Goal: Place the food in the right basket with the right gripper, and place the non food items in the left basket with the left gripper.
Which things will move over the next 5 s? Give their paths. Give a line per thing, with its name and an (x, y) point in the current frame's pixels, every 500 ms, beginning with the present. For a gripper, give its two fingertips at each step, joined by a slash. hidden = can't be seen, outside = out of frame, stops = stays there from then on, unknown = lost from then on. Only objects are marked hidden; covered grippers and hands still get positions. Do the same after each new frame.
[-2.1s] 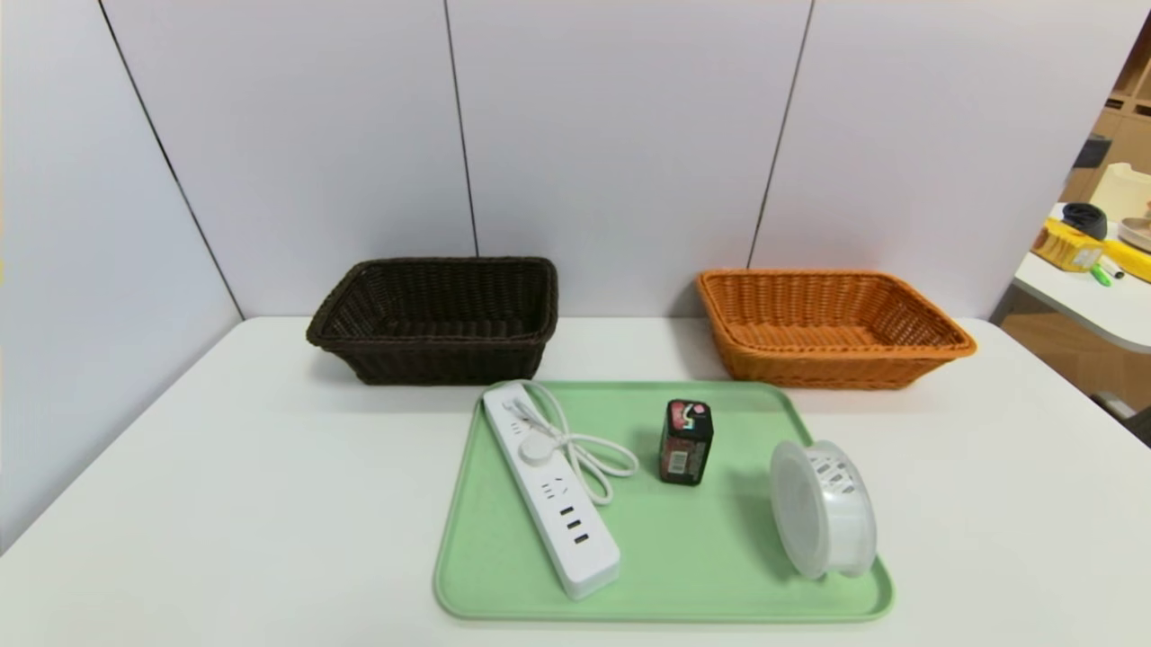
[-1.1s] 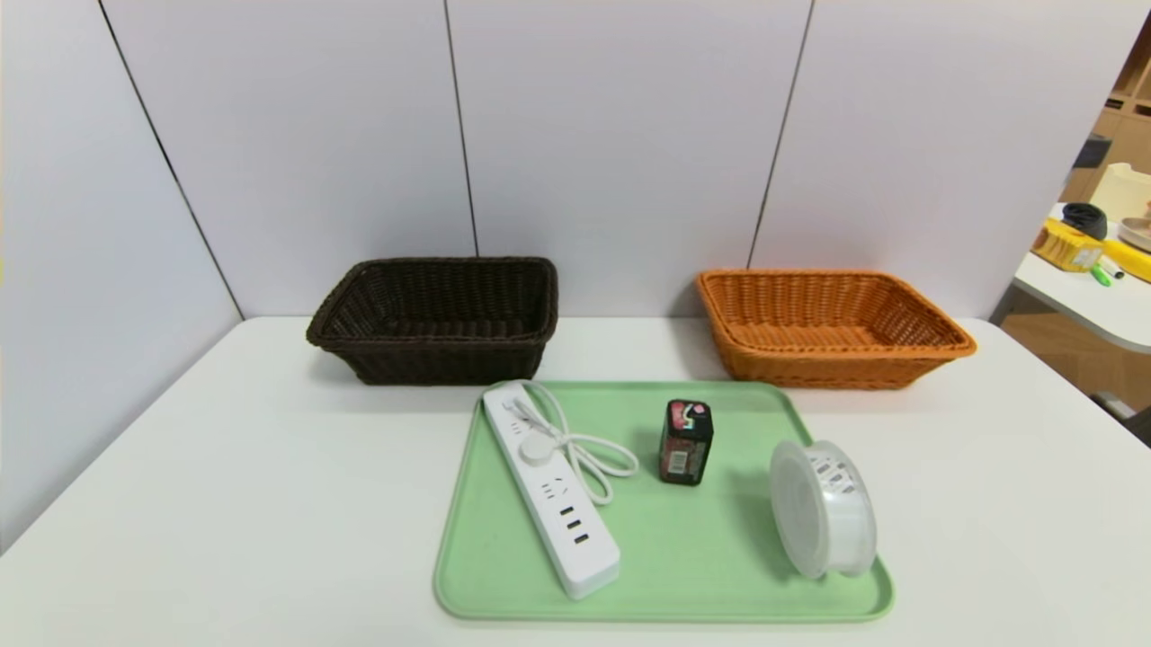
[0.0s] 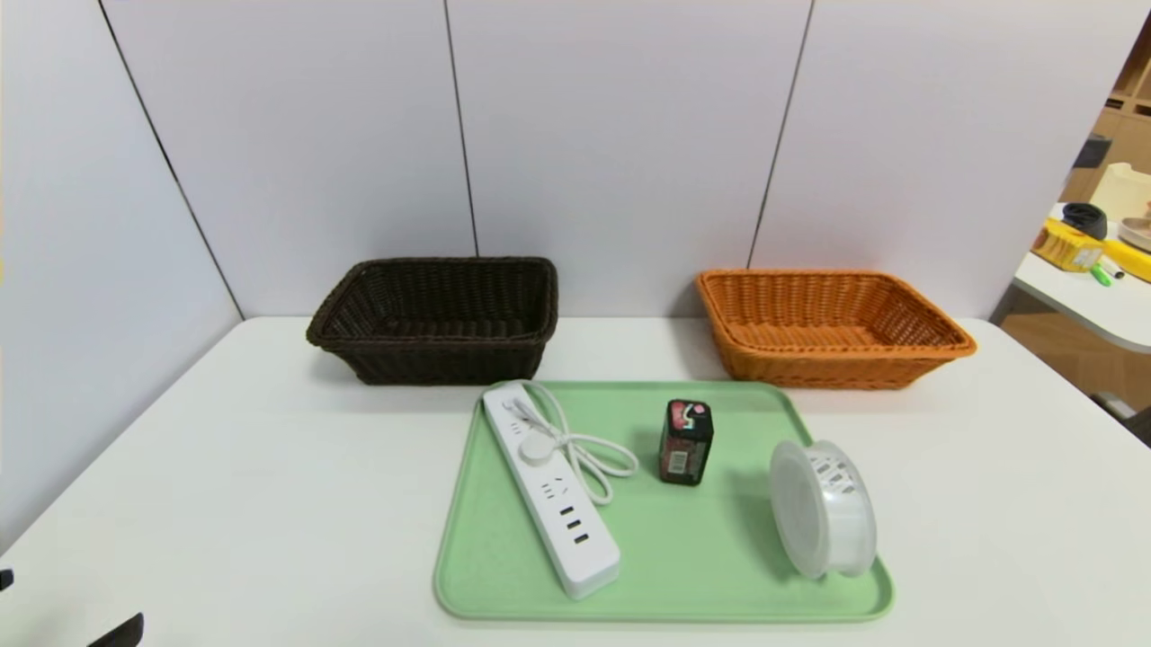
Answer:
robot's left gripper: (13, 564)/(142, 600) (219, 454)/(311, 515) (399, 442)/(497, 485) (483, 420)/(587, 434) (494, 424)/(596, 425) (488, 448)/(588, 443) (488, 459)/(584, 452) (486, 454)/(578, 446) (492, 449)/(581, 438) (494, 444)/(582, 433) (493, 440)/(582, 428)

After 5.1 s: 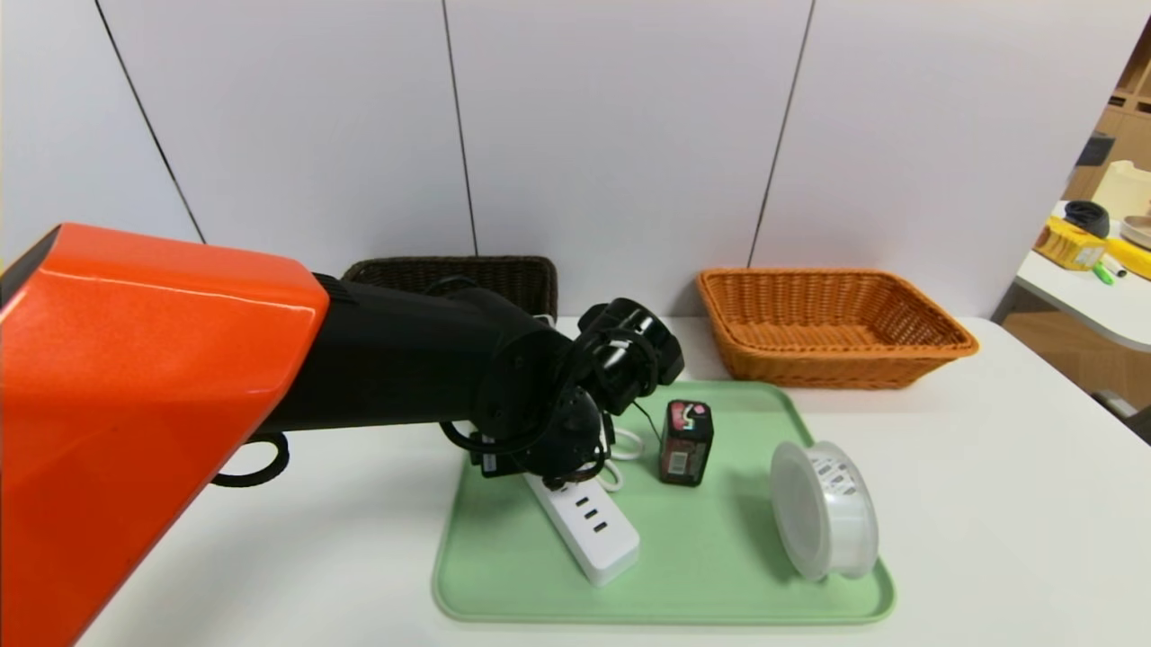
robot's left gripper: (493, 440)/(582, 428) (494, 441)/(583, 430) (502, 444)/(593, 442) (511, 438)/(602, 442) (515, 436)/(604, 437) (506, 430)/(593, 435) (506, 426)/(592, 428) (502, 426)/(587, 429) (491, 421)/(577, 425) (478, 425)/(565, 428) (475, 428)/(561, 428)

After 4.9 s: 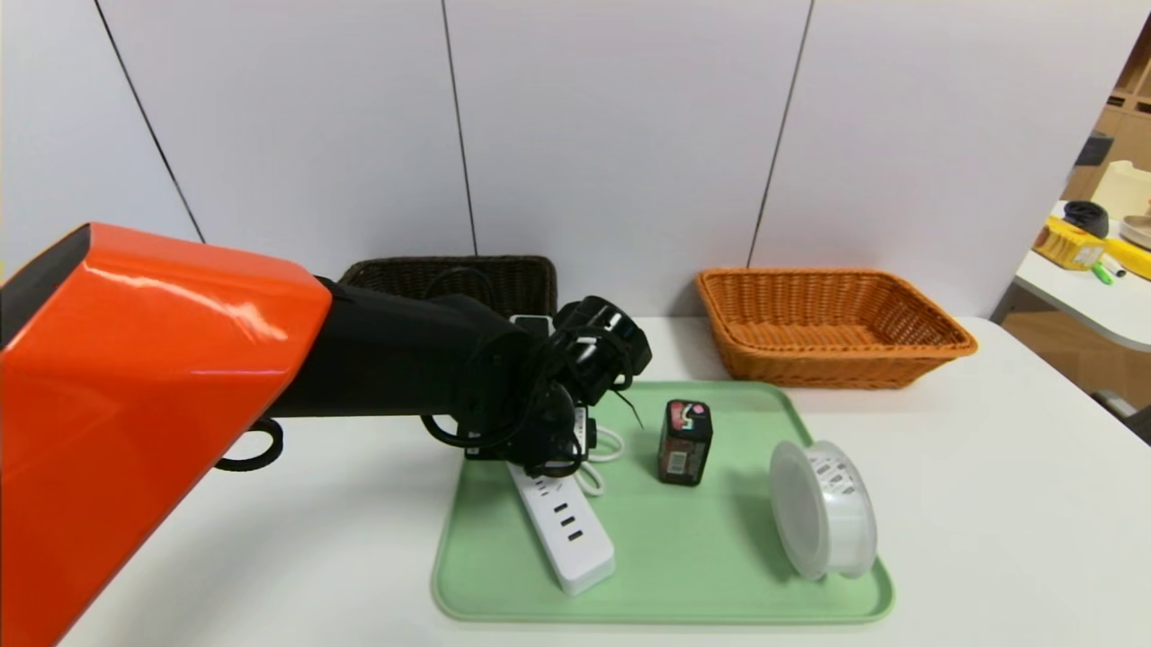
white power strip: (549, 482) (551, 479) (556, 471) (540, 467) (528, 468) (508, 490) (489, 481) (471, 444) (462, 336) (454, 298) (446, 292)
robot's left gripper: (475, 427)/(561, 428) (476, 434)/(560, 426) (476, 434)/(559, 420) (492, 432)/(543, 424) (492, 435)/(540, 428) (475, 443)/(529, 437) (456, 457)/(519, 454) (447, 384)/(514, 380) (429, 283)/(486, 265) (395, 276)/(436, 245) (382, 293)/(412, 258)

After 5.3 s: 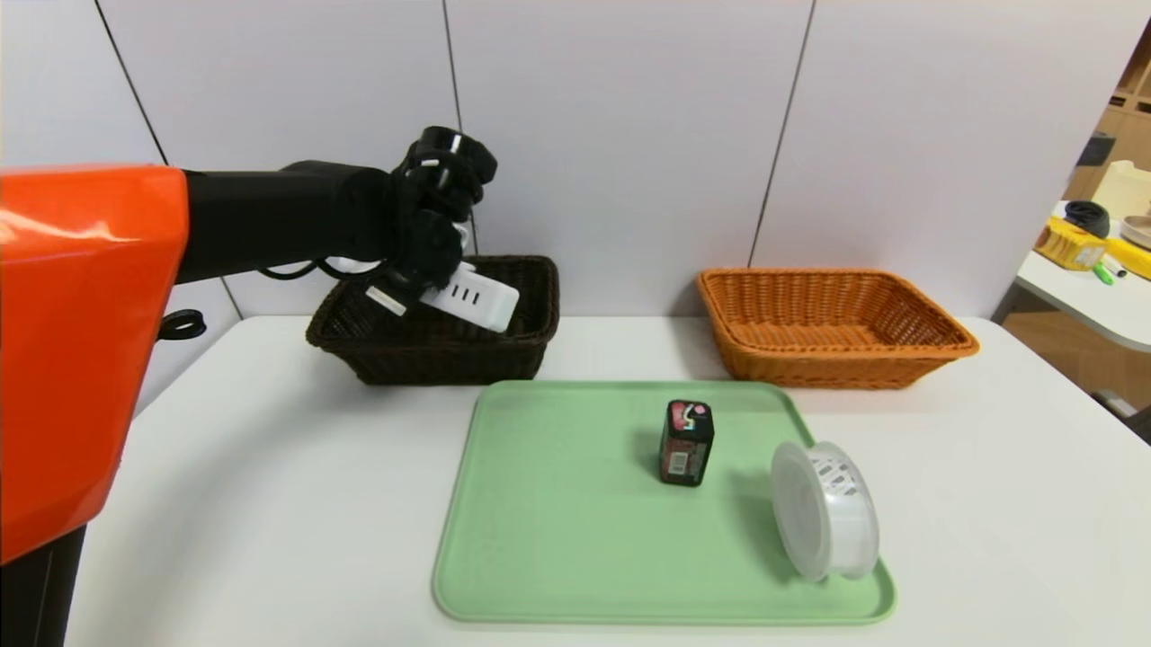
white power strip: (441, 288) (447, 282) (449, 286) (447, 295) (447, 300) (441, 312) (442, 309) (442, 309) (442, 309) hidden hidden
robot's left gripper: (393, 284)/(419, 248) (402, 278)/(420, 240) (406, 291)/(424, 253) (399, 301)/(426, 246) (387, 304)/(421, 243) (367, 301)/(423, 250) (361, 285)/(429, 243) (315, 245)/(407, 222) (333, 253)/(440, 255) (394, 294)/(507, 312) (542, 340)/(667, 383)

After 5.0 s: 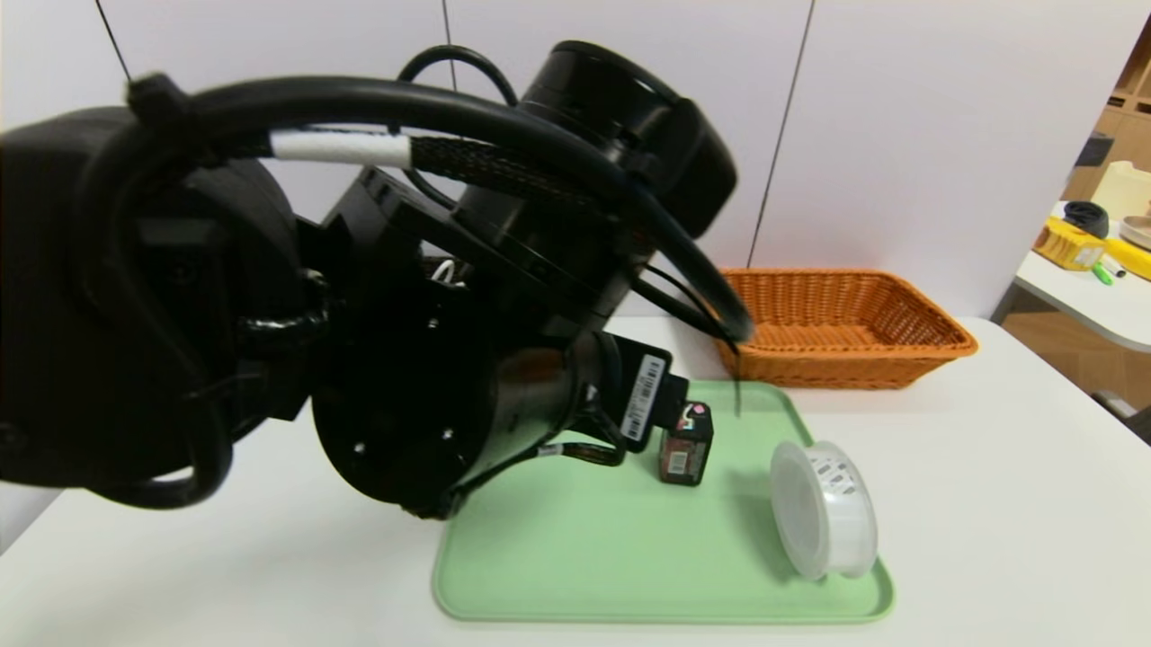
robot's left gripper: (542, 340)/(667, 383) (658, 338)/(810, 385) (764, 408)/(936, 446) (765, 454)/(923, 481) (765, 457)/(917, 472) (765, 473)/(908, 477) (767, 499)/(899, 508) (767, 511)/(891, 520) (759, 507)/(879, 512) (741, 497)/(854, 499) (744, 497)/(837, 498)

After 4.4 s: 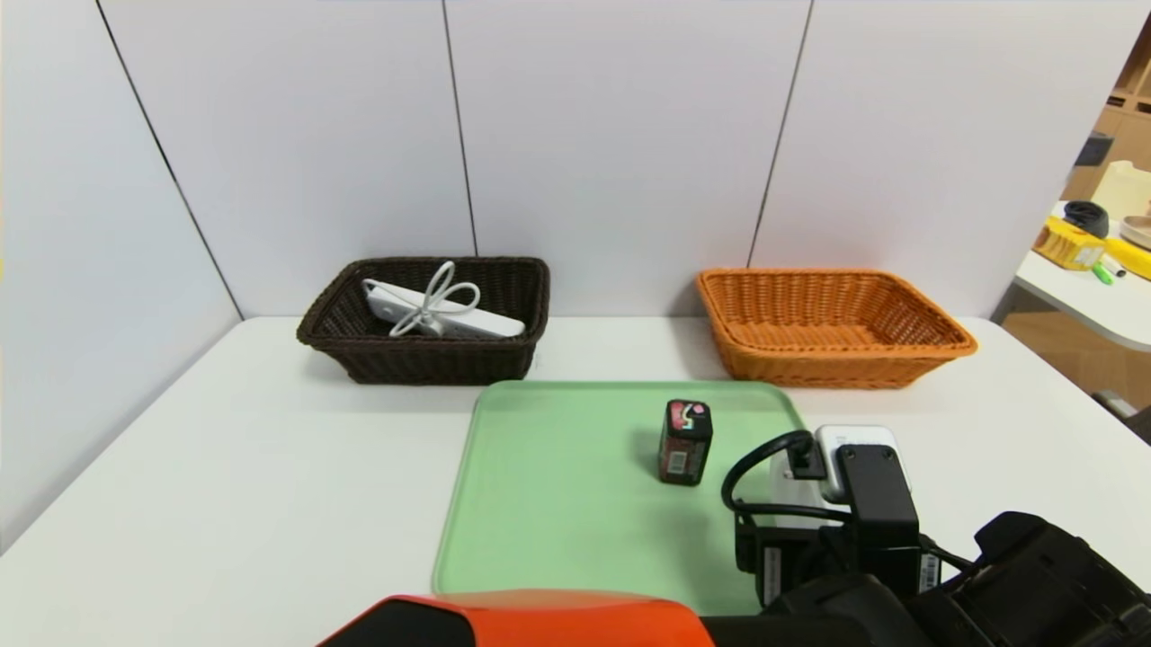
translucent white spool: (824, 510) (827, 510) (829, 508) (827, 493) hidden hidden hidden hidden hidden hidden (458, 296)
robot's left gripper: (744, 498)/(858, 501) (737, 497)/(845, 499) (772, 498)/(810, 499) (775, 489)/(812, 490) (780, 452)/(820, 452) (709, 370)/(745, 371) (607, 293)/(637, 293) (466, 251)/(492, 247) (443, 269)/(466, 265) (444, 267)/(468, 264) (457, 275)/(483, 272)

